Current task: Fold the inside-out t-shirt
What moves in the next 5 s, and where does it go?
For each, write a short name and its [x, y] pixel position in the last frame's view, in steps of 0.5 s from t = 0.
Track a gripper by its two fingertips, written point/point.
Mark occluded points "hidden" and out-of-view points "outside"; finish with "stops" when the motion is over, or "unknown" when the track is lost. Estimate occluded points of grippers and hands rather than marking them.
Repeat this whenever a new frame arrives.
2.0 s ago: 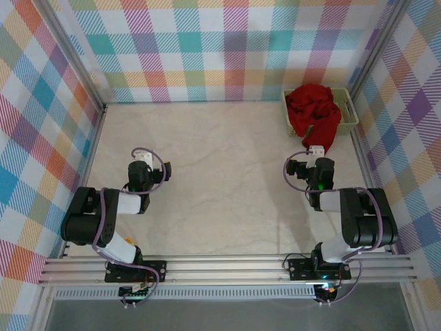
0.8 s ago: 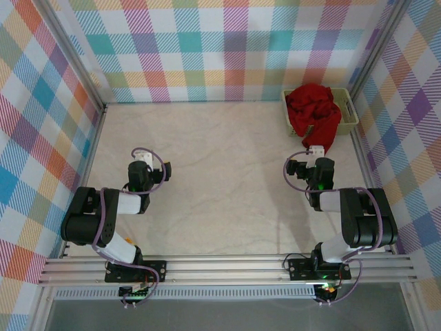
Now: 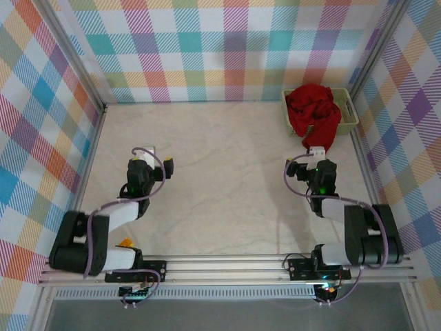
red t-shirt: [314, 115] [314, 115] [314, 115] [314, 115] [314, 115] [314, 115] [313, 113] [306, 112] [267, 107] [220, 165] [221, 169]
robot's left gripper: [143, 158]/[167, 159] [131, 148]/[155, 139] [146, 166]/[166, 155] [155, 170]/[175, 162] [156, 170]/[176, 163] [155, 170]/[176, 163] [154, 170]/[174, 162] [154, 171]/[174, 162] [151, 170]/[171, 161] [148, 176]/[169, 165] [179, 171]/[197, 164]
robot's right gripper: [291, 159]/[314, 158] [300, 127]/[324, 132] [290, 114]/[312, 122] [298, 99]/[320, 106] [305, 109]/[325, 115] [311, 111]/[311, 111] [322, 78]/[323, 79] [309, 83]/[310, 83] [263, 58]/[264, 58] [241, 158]/[256, 154] [242, 169]/[258, 168]

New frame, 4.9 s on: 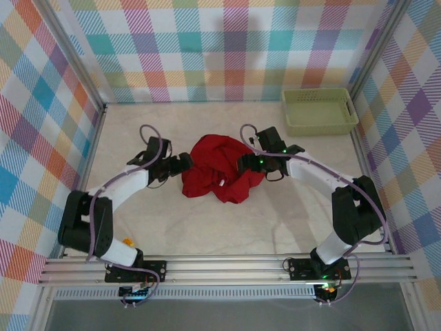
red t-shirt: [220, 169] [224, 171] [223, 158] [222, 132] [215, 131] [218, 136] [224, 144] [224, 163] [223, 174] stops
robot's left gripper: [171, 172]/[189, 163] [192, 178]/[198, 176] [175, 129]/[175, 129] [149, 115]/[149, 115] [138, 91]/[138, 91] [153, 93]/[154, 93] [188, 77]/[188, 77] [161, 156]/[161, 156] [160, 158]/[160, 158] [159, 158]/[159, 158] [156, 132]/[156, 132]
robot's right gripper: [241, 166]/[257, 164] [249, 177]/[258, 177] [264, 123]/[265, 123] [284, 109]/[285, 109] [276, 97]/[277, 97] [271, 124]/[272, 124] [266, 126]/[267, 126] [213, 175]/[229, 166] [255, 137]/[272, 137] [255, 148]/[270, 150] [268, 131]/[269, 131]

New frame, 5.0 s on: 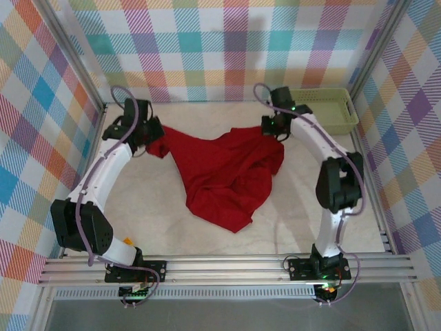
red t-shirt: [223, 171] [222, 159] [229, 181] [229, 181] [229, 181] [229, 181] [237, 182] [239, 182] [234, 164] [230, 150] [214, 167]
robot's left gripper: [155, 131]/[155, 131] [154, 160]/[154, 160] [143, 190]/[160, 181] [151, 187]/[165, 179] [154, 194]/[167, 186] [143, 190]/[158, 180] [146, 207]/[158, 199] [157, 206]/[160, 203] [131, 143]/[132, 143] [60, 111]/[60, 111] [33, 100]/[33, 99]
robot's right gripper: [268, 129]/[269, 129] [274, 166]/[275, 166] [278, 175]/[293, 177] [288, 176]/[301, 180] [293, 182]/[305, 187] [300, 183]/[300, 183] [320, 168]/[321, 169] [319, 170]/[319, 170] [332, 129]/[333, 130] [377, 91]/[378, 92] [385, 81]/[385, 81]

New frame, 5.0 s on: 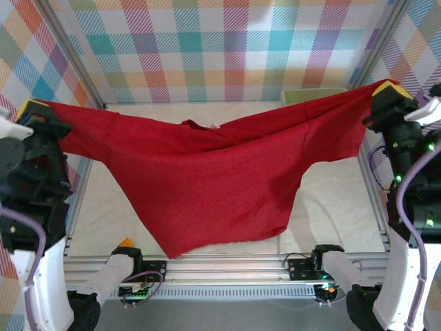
red t-shirt: [214, 167] [214, 153] [214, 149] [219, 167] [213, 168] stops
robot's left gripper: [32, 100]/[32, 100] [39, 110]/[39, 110] [10, 123]/[10, 123] [76, 75]/[76, 75] [110, 113]/[116, 109] [108, 130]/[127, 115] [159, 175]/[178, 166] [167, 196]/[187, 188] [151, 201]/[173, 191] [162, 206]/[166, 204] [152, 201]/[164, 195]
robot's right gripper: [385, 81]/[386, 81] [378, 86]/[379, 86] [405, 94]/[406, 94] [360, 63]/[361, 63] [299, 93]/[304, 96] [279, 96]/[299, 104] [250, 169]/[268, 171] [259, 183]/[273, 188] [271, 186]/[289, 192] [279, 193]/[279, 193] [279, 181]/[279, 181]

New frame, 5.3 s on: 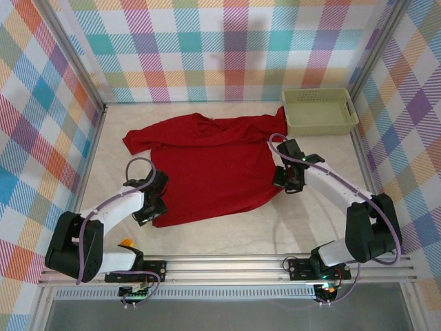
red t-shirt: [212, 166] [214, 155] [216, 160] [219, 178] [219, 181] [219, 181] [219, 181] [220, 180] [221, 179] [222, 178] [222, 176]
robot's left gripper: [145, 219]/[158, 212] [159, 202]/[159, 202] [154, 223]/[154, 223] [147, 225]/[159, 216] [191, 204]/[211, 207] [213, 219]/[229, 230] [219, 224]/[222, 226] [221, 210]/[221, 210] [226, 191]/[226, 191] [229, 176]/[230, 176] [232, 165]/[232, 165]
robot's right gripper: [282, 183]/[282, 183] [285, 175]/[285, 175] [293, 203]/[294, 203] [291, 203]/[302, 208] [280, 202]/[296, 206] [278, 208]/[295, 213] [278, 208]/[294, 213] [258, 215]/[272, 216] [223, 221]/[234, 216] [216, 204]/[229, 198] [213, 183]/[227, 177]

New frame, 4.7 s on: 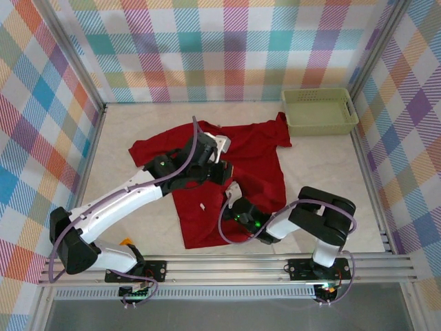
red t-shirt: [222, 177] [223, 174] [226, 165] [227, 158] [227, 153] [227, 152] [225, 154] [219, 160] [216, 163] [215, 168] [210, 181]
robot's left gripper: [230, 169]/[230, 169] [234, 160]/[234, 160] [244, 148]/[244, 148] [251, 143]/[251, 143] [250, 138]/[250, 138] [249, 134]/[249, 134] [239, 122]/[239, 122] [223, 109]/[223, 109] [152, 115]/[152, 115] [143, 138]/[143, 138] [141, 157]/[141, 156]
robot's right gripper: [213, 199]/[226, 192] [215, 173]/[229, 168] [208, 149]/[225, 146] [209, 140]/[227, 144] [209, 144]/[227, 149] [208, 142]/[224, 147] [220, 152]/[220, 152] [216, 164]/[217, 164] [223, 165]/[224, 165] [224, 166]/[224, 166] [229, 164]/[230, 163]

